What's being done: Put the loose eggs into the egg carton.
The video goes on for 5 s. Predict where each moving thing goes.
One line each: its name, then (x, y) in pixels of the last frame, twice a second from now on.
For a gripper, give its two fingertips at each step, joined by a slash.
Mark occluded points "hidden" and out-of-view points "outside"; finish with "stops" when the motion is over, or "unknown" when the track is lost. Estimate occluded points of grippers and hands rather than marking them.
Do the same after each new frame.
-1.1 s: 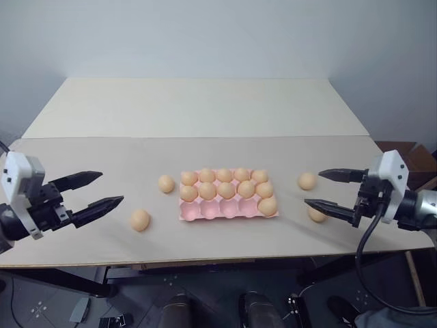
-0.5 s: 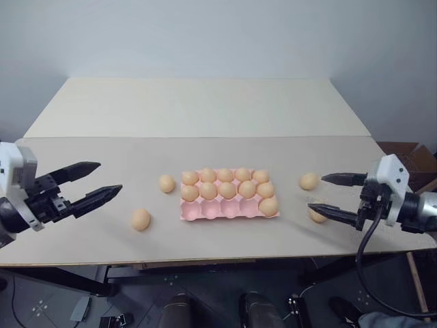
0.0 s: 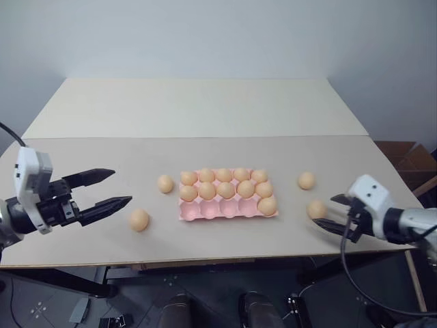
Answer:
light brown egg: (317, 210) (293, 197) (262, 196) (248, 206) stops
light brown egg: (307, 180) hidden (307, 180) (307, 180) (307, 180) (306, 179) (265, 182) (231, 197) (228, 206) stops
light brown egg: (139, 220) (139, 220) (139, 220) (139, 220) (139, 220) (139, 220) (139, 220) (139, 220) (139, 220) (139, 220) (153, 212)
left gripper: (115, 172)/(132, 197) (118, 173)/(134, 199) (120, 175)/(137, 201) (119, 178)/(136, 205) (114, 183)/(131, 209) (113, 183)/(130, 209) (114, 182)/(131, 208) (114, 183)/(132, 209) (100, 191)/(119, 216) (104, 206)/(124, 227) (135, 205)/(153, 223)
right gripper: (330, 199)/(312, 219) (301, 189)/(286, 206) (268, 184)/(254, 203) (287, 185)/(271, 208) (315, 177)/(297, 198) (312, 174)/(295, 186) (269, 175)/(251, 188) (237, 181)/(219, 201) (270, 178)/(253, 201) (300, 179)/(284, 203) (302, 179)/(285, 204)

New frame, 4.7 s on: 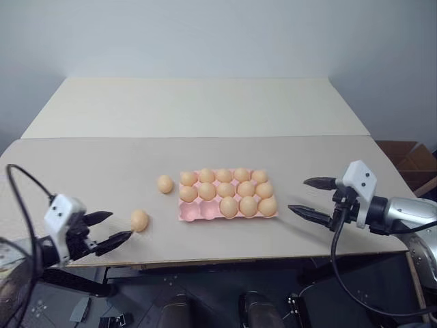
light brown egg: (139, 220) (163, 207) (188, 193) (204, 199) (210, 206) stops
light brown egg: (165, 184) (165, 184) (165, 184) hidden (165, 184) (165, 184) (165, 184) (163, 180) (165, 194) (189, 208) (189, 208)
left gripper: (113, 213)/(133, 232) (149, 200)/(166, 217) (184, 187)/(198, 202) (177, 178)/(192, 199) (142, 178)/(158, 204) (113, 190)/(132, 211) (140, 181)/(160, 192) (156, 175)/(176, 180) (163, 185)/(178, 202) (192, 186)/(207, 210) (133, 190)/(149, 215)
right gripper: (303, 182)/(287, 206) (301, 178)/(284, 202) (298, 174)/(280, 198) (299, 172)/(280, 196) (298, 174)/(280, 197) (297, 175)/(281, 200) (297, 175)/(281, 201) (296, 174)/(280, 201) (295, 176)/(278, 202) (295, 174)/(277, 200) (296, 176)/(280, 202)

